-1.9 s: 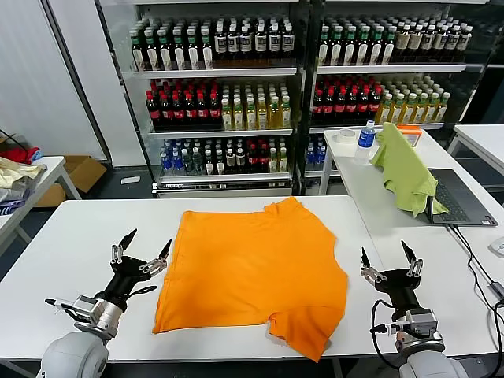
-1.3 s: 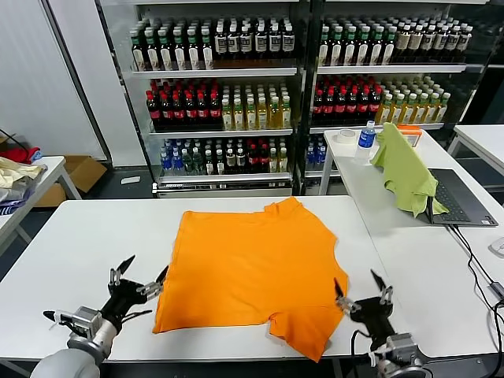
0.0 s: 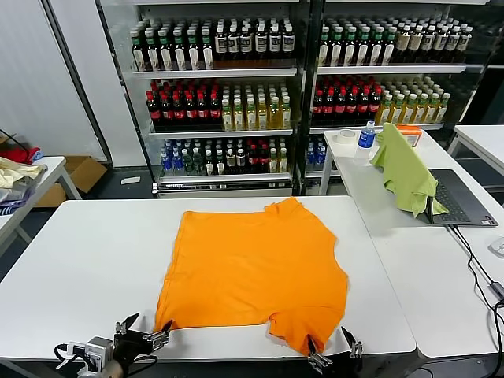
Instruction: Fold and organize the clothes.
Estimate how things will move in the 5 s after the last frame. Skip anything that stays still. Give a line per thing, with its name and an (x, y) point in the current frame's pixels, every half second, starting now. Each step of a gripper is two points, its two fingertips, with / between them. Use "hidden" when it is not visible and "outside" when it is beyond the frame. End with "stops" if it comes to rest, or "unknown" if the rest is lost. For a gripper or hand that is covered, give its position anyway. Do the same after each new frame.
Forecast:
orange T-shirt: (257, 272) (257, 274) (257, 275) (258, 274) (258, 265) (258, 256) (257, 252) (257, 253) (257, 253) (258, 255) (257, 266)
robot's left gripper: (139, 315)/(170, 321) (154, 317)/(167, 320) (163, 316)/(165, 317) (161, 316)/(162, 317) (164, 292)/(166, 293) (169, 269)/(170, 270) (173, 259)/(176, 259) (159, 263)/(178, 267) (159, 273)/(180, 277) (171, 282)/(176, 283) (169, 296)/(170, 297)
robot's right gripper: (341, 330)/(309, 336) (327, 333)/(313, 335) (323, 335)/(321, 335) (329, 326)/(327, 326) (328, 293)/(326, 293) (327, 270)/(325, 270) (332, 266)/(324, 267) (352, 274)/(326, 277) (349, 283)/(327, 285) (339, 289)/(334, 289) (339, 299)/(337, 299)

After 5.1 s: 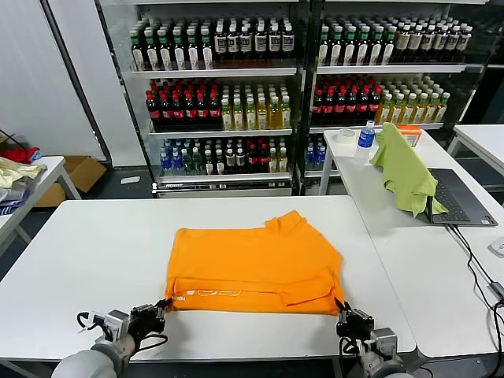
orange T-shirt: (257, 269) (254, 281) (254, 287) (254, 287) (254, 287) (254, 287) (253, 286) (253, 285) (252, 285) (250, 290) (249, 294)
robot's left gripper: (168, 300)/(169, 300) (162, 317)/(163, 318) (151, 308)/(166, 315) (142, 270)/(172, 281) (157, 245)/(184, 251) (160, 239)/(185, 245) (156, 242)/(181, 246) (163, 246)/(178, 249) (172, 246)/(173, 246) (175, 247)/(176, 247) (179, 265)/(180, 265)
robot's right gripper: (339, 301)/(336, 302) (340, 312)/(337, 312) (357, 308)/(339, 312) (367, 266)/(334, 269) (339, 227)/(311, 229) (317, 217)/(292, 219) (307, 221)/(282, 224) (298, 224)/(284, 226) (293, 224)/(291, 224) (302, 235)/(300, 235) (309, 257)/(307, 257)

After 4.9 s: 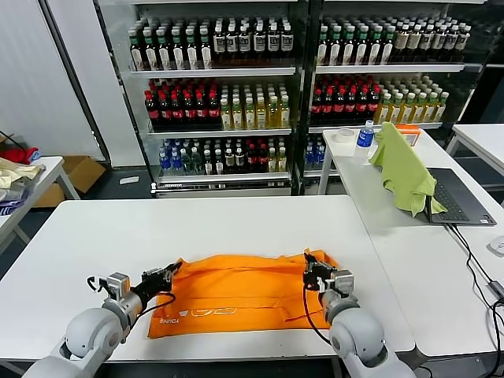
orange T-shirt: (249, 294) (250, 297) (250, 298) (251, 298) (251, 298) (251, 298) (249, 298) (205, 295) (158, 292) (160, 292) (172, 292)
robot's left gripper: (179, 262)/(180, 262) (174, 270)/(175, 270) (168, 272)/(170, 272) (160, 280)/(169, 282) (142, 287)/(170, 287) (150, 296)/(176, 294) (170, 299)/(176, 298) (139, 284)/(141, 284) (53, 258)/(55, 258) (120, 260)/(122, 260) (160, 263)/(161, 264)
robot's right gripper: (308, 255)/(306, 255) (315, 262)/(313, 262) (315, 265)/(313, 266) (326, 262)/(315, 265) (354, 267)/(322, 270) (365, 273)/(331, 276) (368, 275)/(334, 277) (367, 270)/(333, 273) (369, 264)/(334, 267) (374, 266)/(340, 268) (376, 266)/(342, 268)

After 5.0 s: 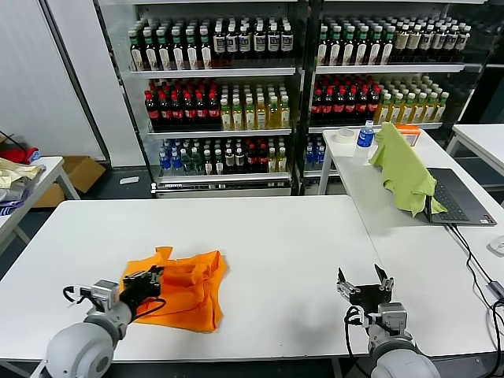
orange T-shirt: (172, 292) (174, 292) (174, 292) (174, 292) (174, 292) (174, 292) (154, 290) (90, 286) (130, 289) (170, 293) (194, 295)
robot's left gripper: (160, 263)/(161, 264) (194, 261)/(202, 262) (165, 248)/(189, 248) (128, 274)/(158, 273) (121, 284)/(150, 281) (137, 287)/(150, 285) (130, 272)/(132, 272) (40, 256)/(43, 257) (143, 266)/(146, 266) (201, 265)/(205, 265) (201, 242)/(223, 246)
robot's right gripper: (376, 266)/(342, 268) (374, 264)/(339, 267) (374, 263)/(339, 266) (374, 263)/(340, 266) (373, 262)/(339, 265) (375, 261)/(341, 263) (381, 259)/(346, 261) (385, 256)/(350, 258) (387, 258)/(352, 260) (390, 259)/(355, 261) (364, 252)/(331, 256)

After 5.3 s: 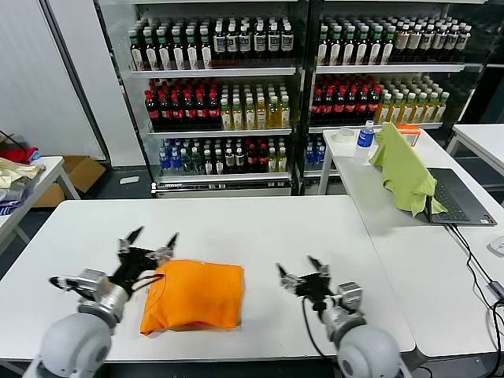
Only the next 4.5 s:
orange T-shirt: (194, 295) (194, 295) (194, 295) (194, 295) (194, 294) (194, 294) (220, 283) (232, 279) (237, 279) (241, 280)
robot's left gripper: (147, 228)/(180, 234) (99, 223)/(136, 227) (89, 225)/(126, 230) (92, 230)/(129, 234) (92, 232)/(129, 236) (90, 232)/(127, 236) (91, 232)/(128, 236) (96, 231)/(132, 236) (110, 222)/(145, 228) (124, 206)/(157, 216)
robot's right gripper: (310, 257)/(280, 263) (261, 261)/(233, 269) (254, 269)/(227, 277) (249, 278)/(225, 283) (238, 283)/(230, 285) (236, 278)/(234, 278) (256, 262)/(255, 263) (278, 255)/(276, 255) (296, 258)/(287, 259) (350, 229)/(321, 233)

